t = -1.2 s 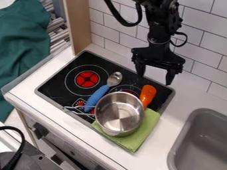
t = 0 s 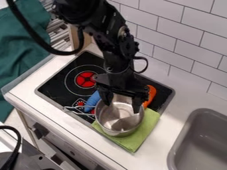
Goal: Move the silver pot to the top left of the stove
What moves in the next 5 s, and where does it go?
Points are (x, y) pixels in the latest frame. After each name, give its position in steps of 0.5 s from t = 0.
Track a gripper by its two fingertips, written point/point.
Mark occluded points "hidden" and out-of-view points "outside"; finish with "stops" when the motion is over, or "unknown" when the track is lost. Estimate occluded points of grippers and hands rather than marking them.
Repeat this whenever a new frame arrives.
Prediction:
silver pot: (119, 114) (119, 114) (119, 114) (119, 114) (116, 113) (115, 108) (122, 80) (114, 62) (98, 59) (94, 61) (91, 62)
black robot gripper: (108, 105)/(136, 113) (115, 111)/(139, 118) (123, 118)/(142, 124) (130, 124)/(145, 129) (133, 124)/(141, 129) (131, 115)/(137, 119) (138, 85)/(144, 88) (129, 65)/(134, 68) (113, 61)/(118, 64) (108, 64)/(113, 67) (106, 67)/(111, 71)

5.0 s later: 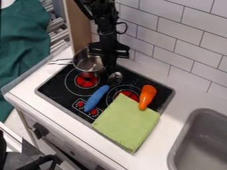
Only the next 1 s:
black robot gripper: (106, 67)/(111, 71) (102, 67)/(110, 71) (91, 67)/(110, 69)

